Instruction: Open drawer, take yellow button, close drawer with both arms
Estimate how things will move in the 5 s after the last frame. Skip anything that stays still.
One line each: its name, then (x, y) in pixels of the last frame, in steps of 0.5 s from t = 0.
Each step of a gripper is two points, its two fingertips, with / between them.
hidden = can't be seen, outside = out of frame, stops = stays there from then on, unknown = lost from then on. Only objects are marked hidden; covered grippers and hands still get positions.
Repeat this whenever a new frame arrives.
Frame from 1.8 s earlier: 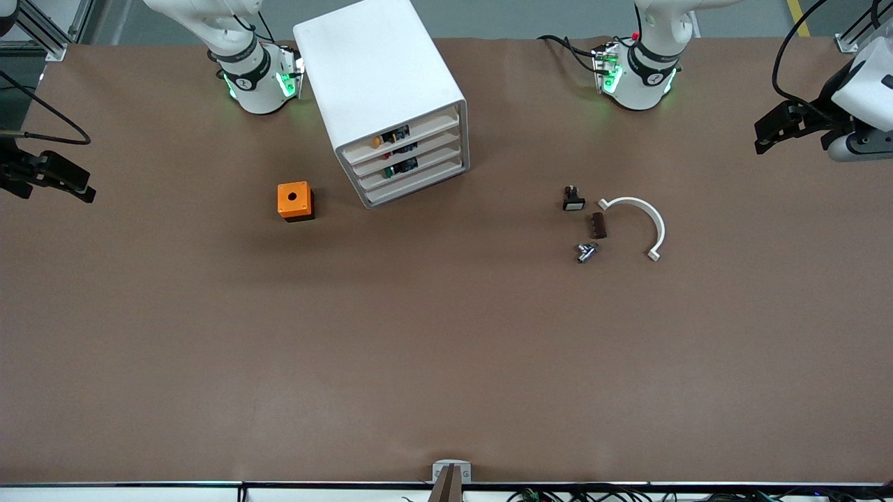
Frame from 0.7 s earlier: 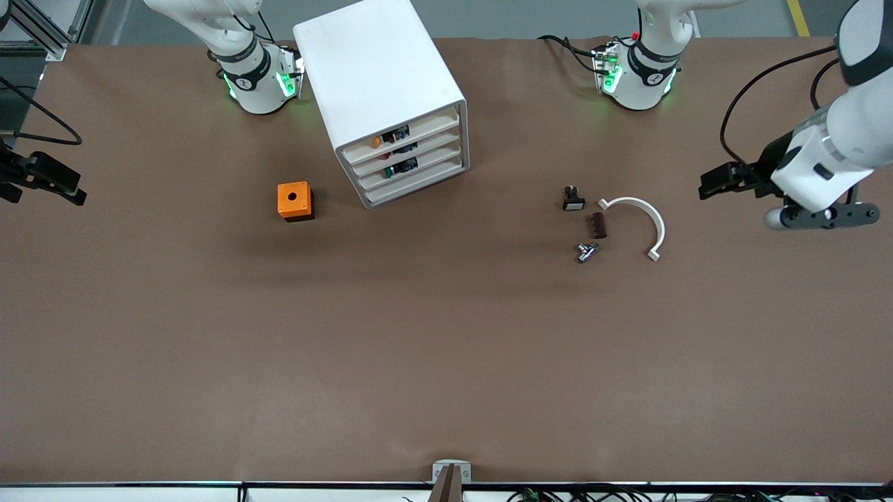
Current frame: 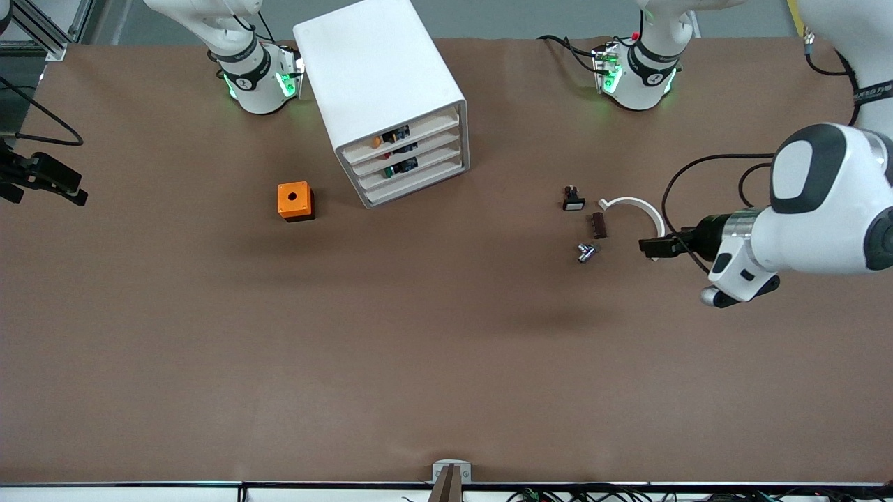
white drawer: (381, 84) (381, 84) (381, 84) (381, 84) (381, 84) (381, 84) (381, 84) (381, 84) (400, 125) (410, 148) (413, 156)
yellow button with black and blue body: (391, 137) (391, 137) (391, 137) (391, 137) (391, 137) (391, 137) (391, 137) (391, 137) (411, 169) (420, 190) (420, 200)
robot's left gripper: (640, 245)/(679, 233) (601, 262)/(636, 237) (548, 265)/(571, 228) (498, 244)/(505, 202) (466, 225)/(461, 188) (443, 177)/(436, 149) (426, 145)/(421, 125) (422, 131)/(421, 127) (442, 169)/(441, 165) (451, 185)/(451, 180) (469, 213)/(466, 196)
robot's right gripper: (24, 198)/(83, 201) (23, 198)/(82, 201) (25, 199)/(83, 201) (40, 210)/(97, 212) (67, 226)/(120, 227) (88, 237)/(139, 239) (161, 226)/(202, 244) (242, 214)/(272, 244) (315, 207)/(341, 241) (377, 192)/(404, 225) (403, 187)/(430, 217)

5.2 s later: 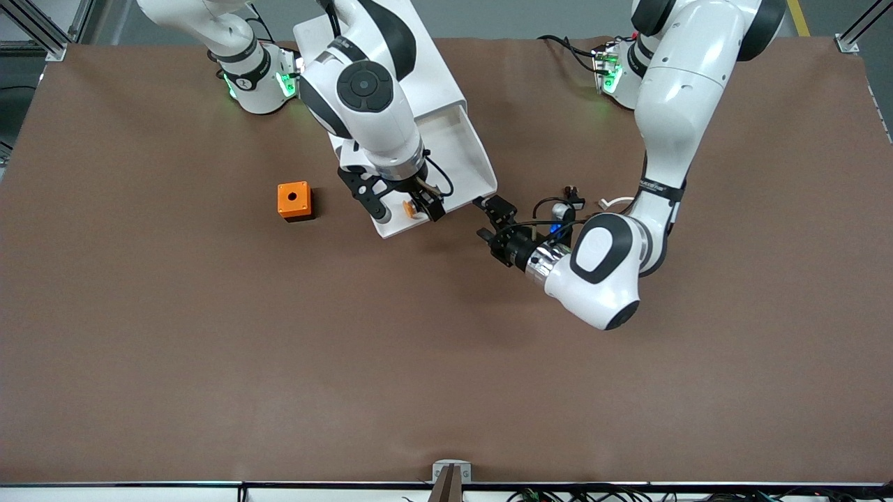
white drawer: (414, 160) (414, 160) (414, 160) (414, 160) (414, 160) (414, 160) (414, 160) (403, 140) (388, 102) (382, 86) (381, 84)
yellow button with black and blue body: (420, 205) (417, 208) (415, 210) (333, 244) (246, 281) (187, 323) (194, 329) (204, 329) stops
robot's left gripper: (479, 228)/(475, 201) (535, 269)/(532, 232) (581, 287)/(583, 245) (586, 282)/(600, 240) (589, 283)/(619, 252) (533, 275)/(572, 257) (474, 239)/(510, 220) (437, 198)/(473, 182) (417, 169)/(454, 155) (415, 154)/(451, 141) (461, 209)/(499, 189)
robot's right gripper: (407, 184)/(433, 214) (416, 186)/(438, 211) (419, 199)/(429, 212) (362, 226)/(376, 237) (250, 268)/(267, 274) (185, 314)/(202, 316) (189, 323)/(205, 322) (200, 325)/(215, 324) (188, 327)/(223, 325) (149, 324)/(192, 320) (115, 284)/(167, 280)

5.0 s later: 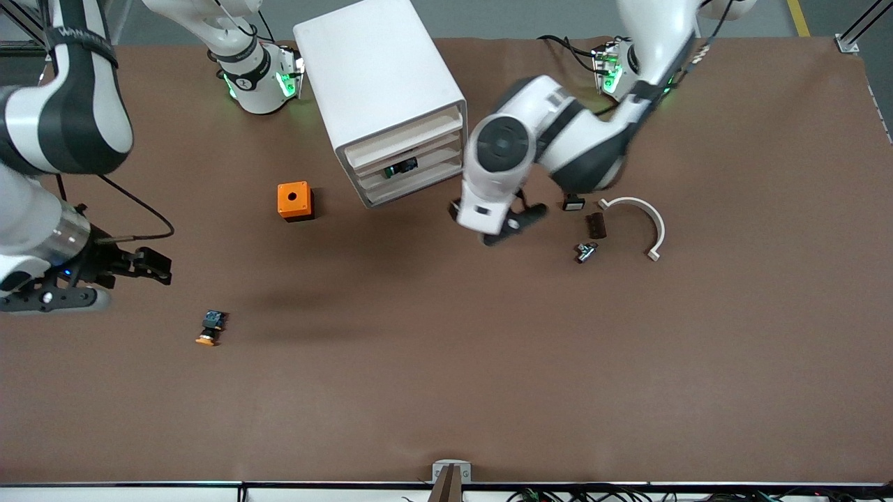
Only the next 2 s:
robot's left gripper: (467, 214)/(504, 193) (597, 257)/(637, 230) (725, 241)/(774, 220) (759, 203)/(818, 192) (754, 165)/(811, 158)
robot's right gripper: (113, 282)/(166, 279) (67, 228)/(124, 227) (51, 197)/(111, 197) (46, 195)/(107, 195) (40, 187)/(101, 187)

